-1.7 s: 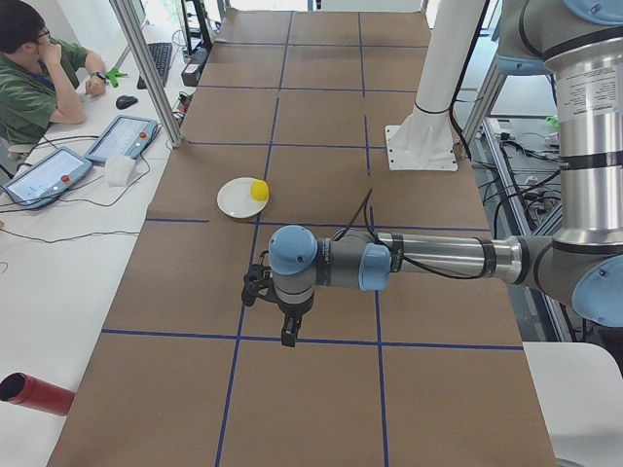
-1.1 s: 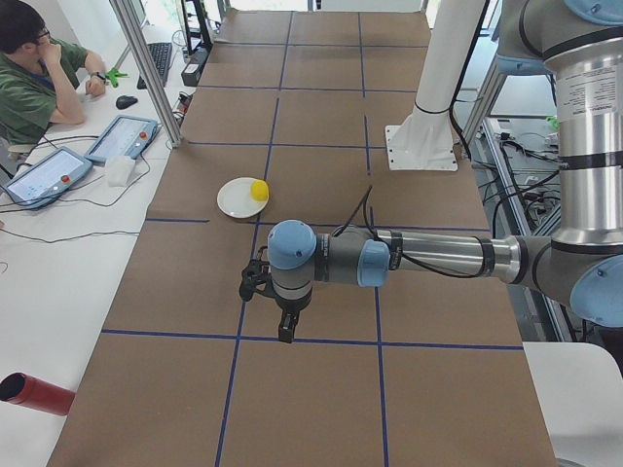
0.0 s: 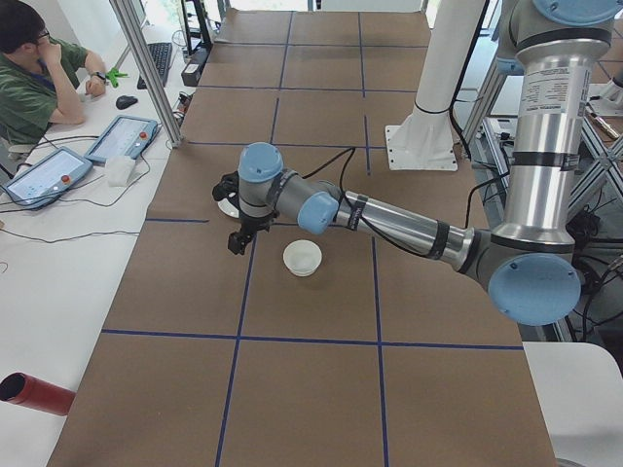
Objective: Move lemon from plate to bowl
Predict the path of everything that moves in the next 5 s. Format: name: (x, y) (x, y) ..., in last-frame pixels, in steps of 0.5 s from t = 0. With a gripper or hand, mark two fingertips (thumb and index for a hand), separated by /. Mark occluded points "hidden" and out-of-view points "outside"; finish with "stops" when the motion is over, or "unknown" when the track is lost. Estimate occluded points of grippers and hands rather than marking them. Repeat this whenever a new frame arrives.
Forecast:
yellow lemon: hidden hidden (259, 191) (259, 191) (259, 191) (259, 191) (258, 190) (248, 187) (241, 185) (259, 201) (278, 218)
robot's left gripper: (241, 250)/(265, 230) (238, 205)/(263, 191) (243, 192)/(267, 182) (245, 193)/(268, 184) (245, 193)/(267, 184) (247, 196)/(268, 187) (249, 198)/(267, 190) (242, 197)/(257, 190) (233, 192)/(245, 180) (254, 195)/(258, 181) (283, 220)/(282, 204)

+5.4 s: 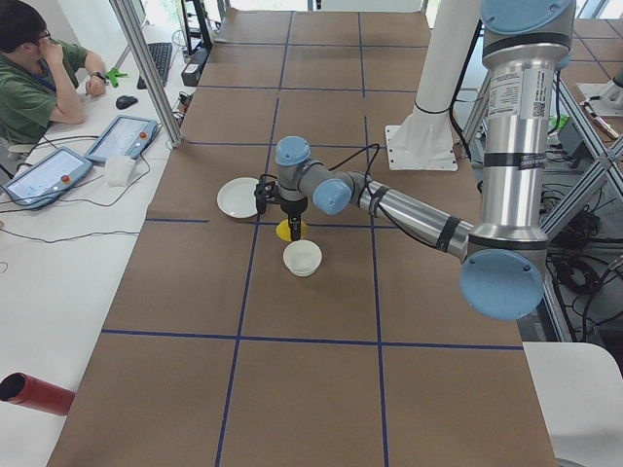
yellow lemon: (291, 230) (296, 245) (301, 249) (305, 251) (308, 252) hidden hidden hidden hidden hidden hidden
human hand on the left: (42, 48)/(46, 37) (42, 48)/(44, 38) (42, 54)/(40, 46) (41, 62)/(36, 54) (41, 67)/(33, 60) stops
robot's left gripper: (294, 239)/(294, 222) (301, 254)/(300, 237) (303, 260)/(302, 243) (303, 261)/(305, 237) (282, 281)/(291, 257) (283, 323)/(295, 292) (309, 351)/(316, 315) (312, 353)/(318, 316) (308, 350)/(315, 314) stops

